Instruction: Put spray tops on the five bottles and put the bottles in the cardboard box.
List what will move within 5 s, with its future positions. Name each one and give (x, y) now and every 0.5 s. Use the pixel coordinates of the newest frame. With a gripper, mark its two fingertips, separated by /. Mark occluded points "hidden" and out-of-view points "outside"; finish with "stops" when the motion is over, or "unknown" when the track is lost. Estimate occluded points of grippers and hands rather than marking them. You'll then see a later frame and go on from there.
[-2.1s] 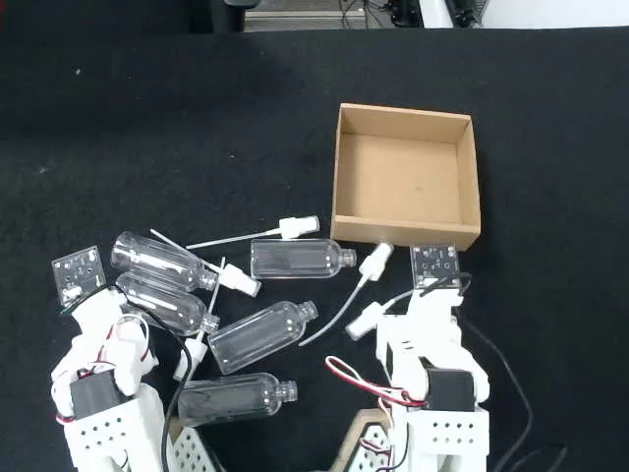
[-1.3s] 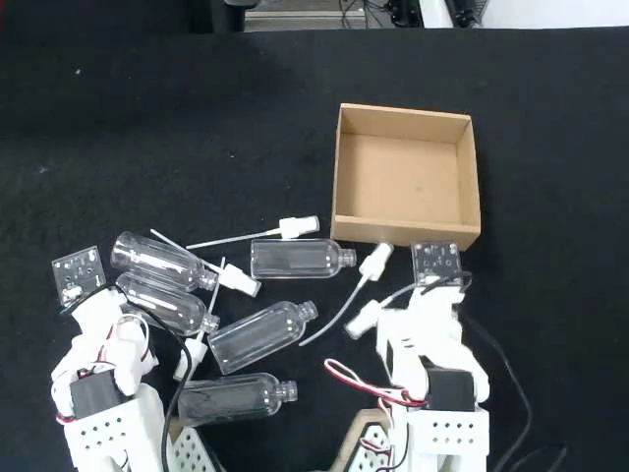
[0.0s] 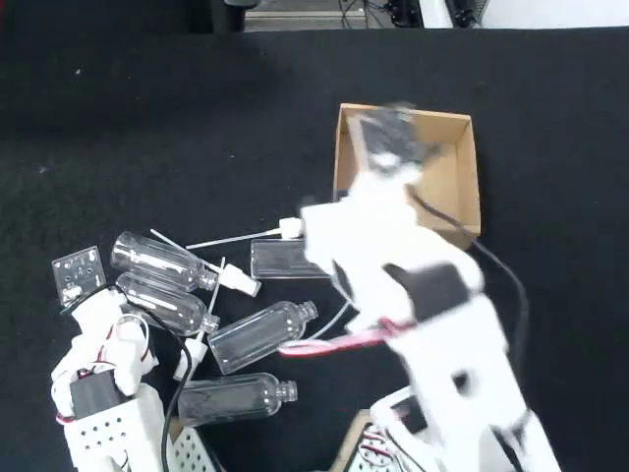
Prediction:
clear plastic bottle: (300, 259) (300, 259) (300, 262) (295, 259) (283, 248) (406, 223) (556, 304) (538, 330) (534, 334) (530, 338) (534, 341)
right gripper: (311, 200)/(348, 191) (275, 262)/(313, 232) (281, 274)/(306, 238) (282, 277)/(299, 239) (273, 265)/(293, 231) (394, 232)/(425, 213) (544, 291)/(577, 311) (526, 318)/(558, 330) (525, 335)/(547, 325) (524, 353)/(537, 321) (525, 352)/(544, 326)

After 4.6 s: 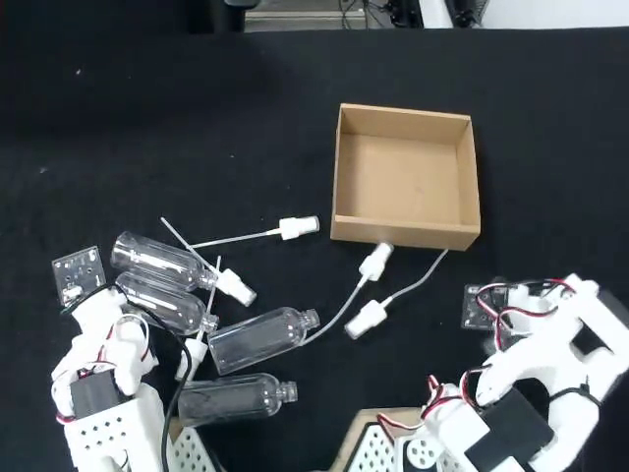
clear plastic bottle: (529, 339) (535, 341) (542, 343) (542, 346) (533, 349) (525, 336) (517, 299) (507, 283) (489, 293) (460, 291) (451, 289)
left gripper: (120, 332)/(130, 329) (120, 332)/(130, 329) (120, 332)/(130, 329) (120, 332)/(130, 329) (120, 332)/(130, 329) (113, 330)/(124, 327) (97, 323)/(108, 323) (91, 300)/(114, 301) (116, 263)/(158, 270) (184, 268)/(213, 298) (224, 273)/(234, 314)
right gripper: (524, 356)/(535, 320) (525, 351)/(546, 328) (527, 347)/(558, 336) (524, 347)/(561, 342) (515, 351)/(553, 345) (508, 339)/(546, 332) (499, 307)/(539, 300) (488, 293)/(530, 286) (471, 302)/(512, 297) (442, 298)/(483, 294) (432, 297)/(474, 290)

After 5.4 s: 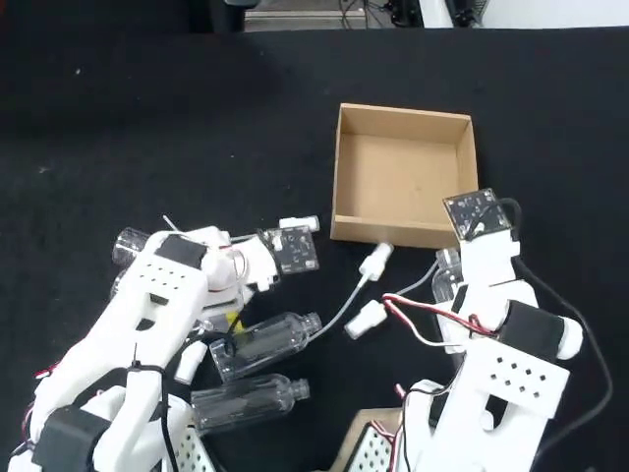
clear plastic bottle: (451, 289) (451, 289) (451, 289) (452, 288) (452, 286) (407, 218) (325, 169) (298, 196) (289, 209) (292, 212) (297, 213)
white spray top with tube: (220, 272) (220, 273) (220, 274) hidden hidden hidden (185, 162) (168, 177) (184, 171) (199, 164) (203, 163)
left gripper: (233, 277)/(236, 320) (233, 276)/(238, 314) (235, 275)/(232, 297) (223, 233)/(231, 253) (210, 191)/(230, 208) (189, 166)/(216, 175) (180, 149)/(209, 149) (161, 164)/(190, 157) (177, 160)/(207, 155) (189, 155)/(223, 153) (187, 154)/(228, 157)
right gripper: (432, 297)/(474, 290) (432, 297)/(474, 290) (432, 297)/(474, 290) (433, 295)/(474, 289) (433, 294)/(475, 287) (386, 228)/(431, 218) (300, 185)/(348, 173) (274, 213)/(321, 197) (265, 224)/(313, 207) (267, 225)/(316, 208) (271, 223)/(320, 206)

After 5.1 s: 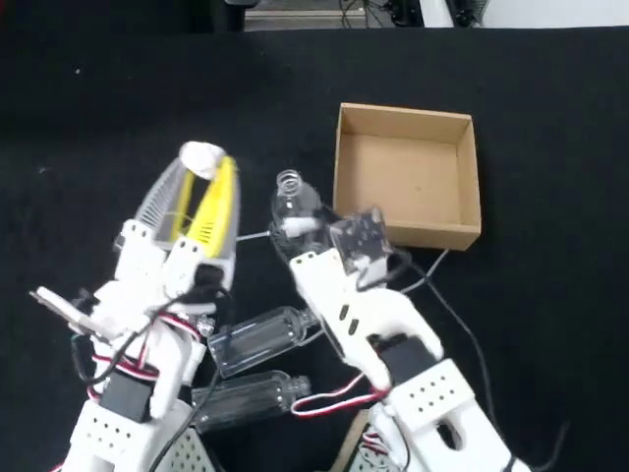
white spray top with tube: (203, 162) (199, 174) (202, 180) (239, 163) (277, 146) (276, 120) (278, 136) (294, 115) (303, 113) (286, 87) (287, 101)
left gripper: (187, 154)/(229, 157) (179, 165)/(221, 175) (180, 171)/(222, 185) (214, 153)/(263, 166) (248, 136)/(304, 147) (252, 108)/(304, 117) (256, 123)/(304, 131) (274, 100)/(321, 109) (286, 103)/(328, 102) (268, 78)/(311, 72) (270, 91)/(312, 86)

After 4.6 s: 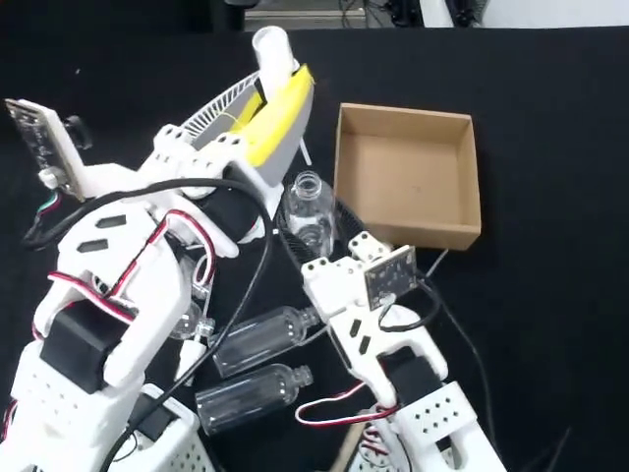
clear plastic bottle: (310, 213) (310, 213) (310, 213) (309, 215) (308, 217) (308, 218) (311, 217) (312, 219) (311, 222) (351, 213) (447, 189)
white spray top with tube: (281, 81) (288, 106) (307, 140) (290, 165) (276, 186) (269, 191) (281, 177) (300, 176) (309, 198) (356, 182) (461, 147)
left gripper: (263, 72)/(307, 66) (272, 96)/(313, 91) (292, 131)/(327, 131) (272, 160)/(310, 159) (254, 183)/(296, 182) (244, 186)/(291, 189) (258, 167)/(303, 173) (282, 160)/(321, 171) (281, 179)/(335, 202) (237, 181)/(316, 207) (166, 197)/(241, 205)
right gripper: (279, 215)/(332, 200) (279, 215)/(332, 200) (279, 215)/(332, 200) (279, 216)/(332, 200) (279, 218)/(331, 200) (278, 219)/(330, 201) (280, 218)/(332, 201) (281, 217)/(333, 200) (280, 218)/(333, 201) (321, 206)/(373, 195) (421, 179)/(472, 182)

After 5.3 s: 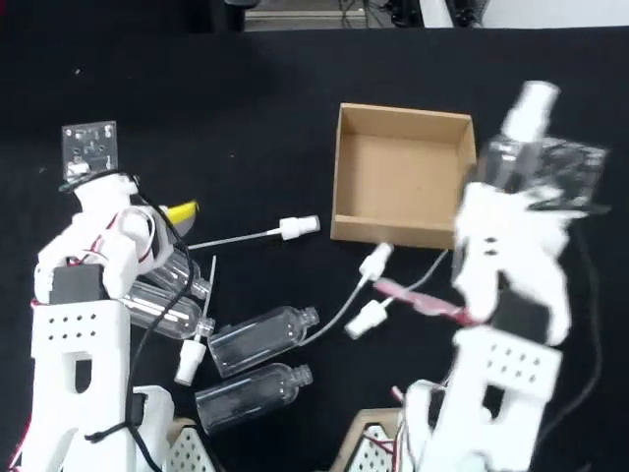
clear plastic bottle: (505, 174) (585, 207) (580, 215) (584, 240) (588, 248) (589, 251) hidden hidden hidden hidden hidden
white spray top with tube: (524, 126) (610, 176) (608, 183) (611, 218) (616, 228) (618, 232) hidden hidden hidden hidden hidden
left gripper: (124, 206)/(197, 204) (131, 219)/(200, 212) (133, 228)/(200, 214) stops
right gripper: (481, 162)/(532, 174) (564, 195)/(603, 219) (555, 202)/(596, 231) (563, 225)/(598, 257) (571, 229)/(601, 265) (573, 229)/(611, 272) (576, 223)/(617, 267) (580, 216)/(622, 261) (583, 214)/(626, 259) (587, 219)/(627, 263) (591, 222)/(627, 266)

